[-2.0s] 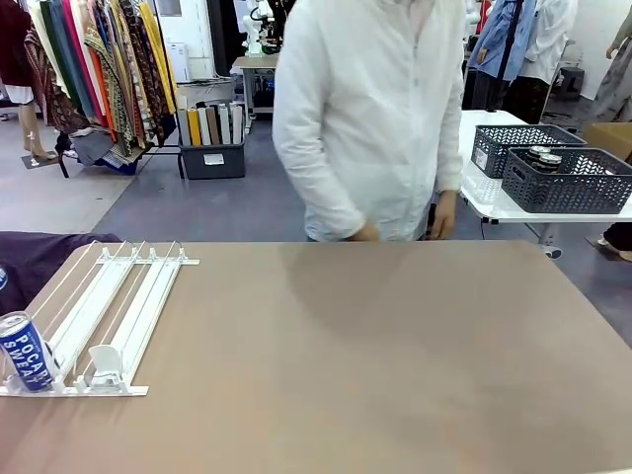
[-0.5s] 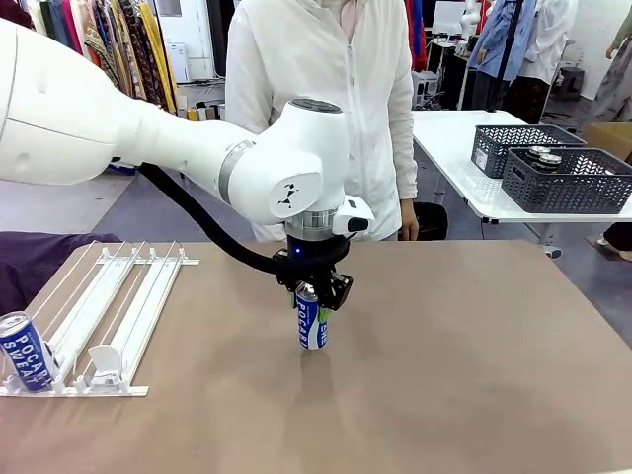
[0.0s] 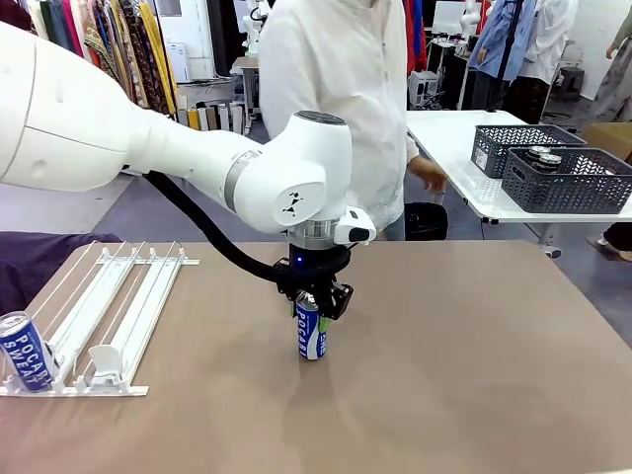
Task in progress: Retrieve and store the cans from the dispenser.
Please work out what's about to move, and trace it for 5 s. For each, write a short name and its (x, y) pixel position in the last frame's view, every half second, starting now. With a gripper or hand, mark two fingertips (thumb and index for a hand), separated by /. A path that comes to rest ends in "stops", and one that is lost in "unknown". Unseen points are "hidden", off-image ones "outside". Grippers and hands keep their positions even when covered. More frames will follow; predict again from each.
dark gray perforated basket: (526, 151) (526, 151) (527, 145) (573, 113) (515, 228) (519, 290) (524, 296) stops
hand on the left: outside (484, 151)/(485, 163) (512, 136)/(512, 145) (536, 110)/(541, 121) (456, 177)/(454, 203) (449, 218)/(441, 253) (404, 206)/(411, 235) outside outside outside (317, 240)/(294, 276)
hand on the right: (428, 186)/(438, 191) (473, 129)/(477, 119) (474, 116)/(484, 115) (512, 100)/(525, 98) (494, 180)/(508, 174) (510, 231)/(522, 221) (483, 214)/(507, 219) (398, 241)/(405, 250) (400, 241)/(407, 250) (403, 240)/(410, 249) (405, 240)/(413, 249)
robot's left gripper: (323, 328)/(299, 315) (331, 320)/(292, 298) (299, 233)/(254, 224) (73, 174)/(60, 208) outside outside outside outside outside (9, 289)/outside (11, 304)/outside

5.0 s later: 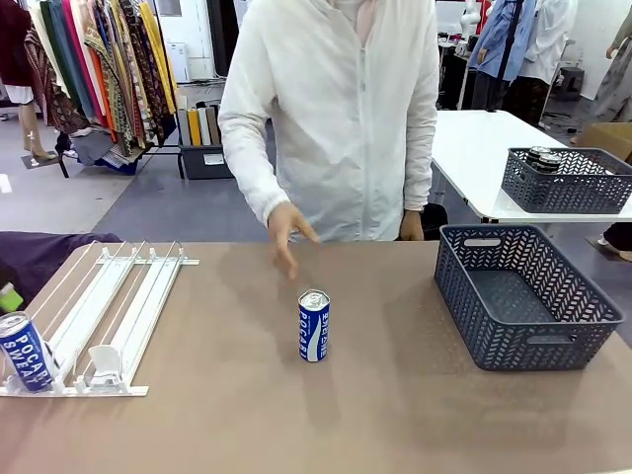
blue Pocari Sweat can: (314, 326) (383, 300) (452, 274) (506, 254) (505, 260) stops
blue Pocari Sweat can: (28, 353) (28, 353) (28, 353) (28, 353) (27, 351) (24, 344) hidden hidden (99, 244) (275, 261) (319, 298)
hand on the left: (317, 240)/(294, 276) (386, 237)/(380, 267) (456, 235)/(465, 257) (512, 234)/(533, 248) (500, 231)/(518, 239) (418, 213)/(421, 223) (306, 247)/(298, 260) outside outside outside outside
hand on the right: (405, 240)/(413, 249) outside outside outside outside (418, 242)/(425, 251) (396, 241)/(404, 251) (392, 241)/(400, 251) stops
robot's left gripper: (11, 304)/outside (32, 324)/outside (43, 346)/outside (42, 350)/outside (35, 350)/(5, 350) (24, 332)/outside outside outside (50, 245)/(15, 242) (293, 256)/(267, 247) (335, 305)/(312, 292)

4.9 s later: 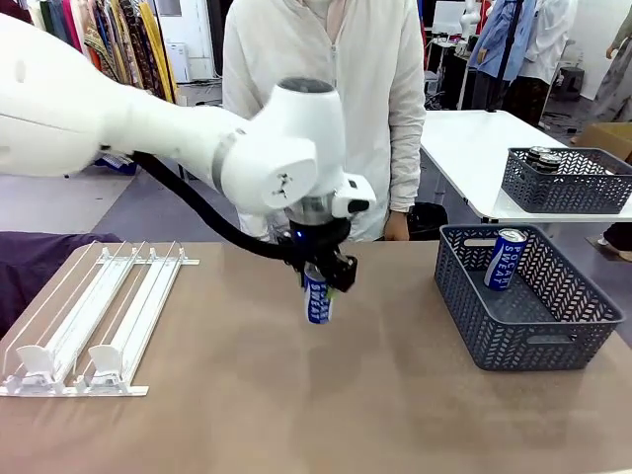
blue Pocari Sweat can: (318, 293) (322, 315) (322, 315) (321, 314) (321, 314) (415, 276) (492, 249) (501, 269) (506, 280) stops
hand on the left: outside outside outside outside (348, 292)/(297, 320) (427, 251)/(416, 275) (483, 216)/(502, 238) (446, 209)/(455, 225) (399, 213)/(399, 227) (333, 235)/(329, 249) (316, 246)/(311, 262)
hand on the right: (387, 240)/(396, 250) (392, 243)/(399, 253) (404, 243)/(410, 253) (415, 243)/(421, 253) (427, 243)/(433, 253) outside outside outside (414, 242)/(422, 252) (403, 242)/(411, 252) (415, 241)/(424, 248)
robot's left gripper: (330, 295)/(306, 282) (334, 320)/(312, 307) (336, 318)/(306, 302) (343, 283)/(302, 267) (241, 178)/(204, 181) outside outside outside stops

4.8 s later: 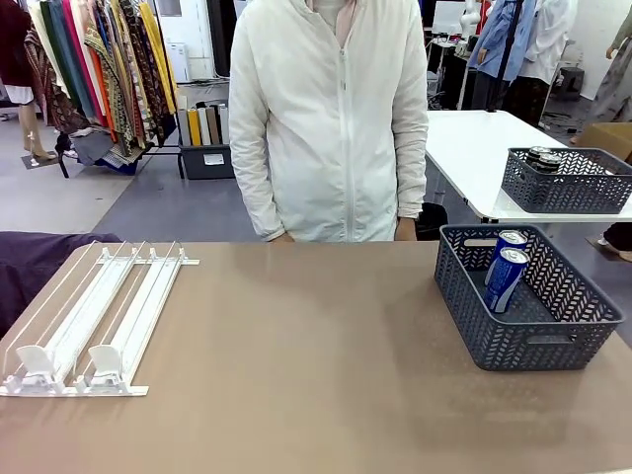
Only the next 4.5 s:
blue Pocari Sweat can: (505, 260) (505, 260) (505, 260) (500, 254) (521, 170) (519, 108) (504, 123) (491, 149) stops
blue Pocari Sweat can: (506, 280) (505, 280) (505, 280) (502, 273) (541, 180) (539, 107) (519, 123) (503, 151) stops
dark gray perforated basket: (524, 296) (525, 296) (525, 296) (522, 288) (556, 191) (559, 111) (544, 124) (530, 151) stops
hand on the left: (294, 248)/(287, 262) (349, 243)/(345, 263) (404, 238)/(403, 264) (446, 228)/(450, 259) (501, 161)/(506, 181) (539, 103)/(543, 116) (520, 122)/(522, 134) (495, 152)/(497, 164) outside outside
hand on the right: (397, 242)/(405, 252) (442, 238)/(452, 243) (487, 235)/(499, 235) (515, 225)/(528, 222) (513, 151)/(526, 144) (490, 96)/(502, 89) outside outside outside (422, 234)/(430, 239)

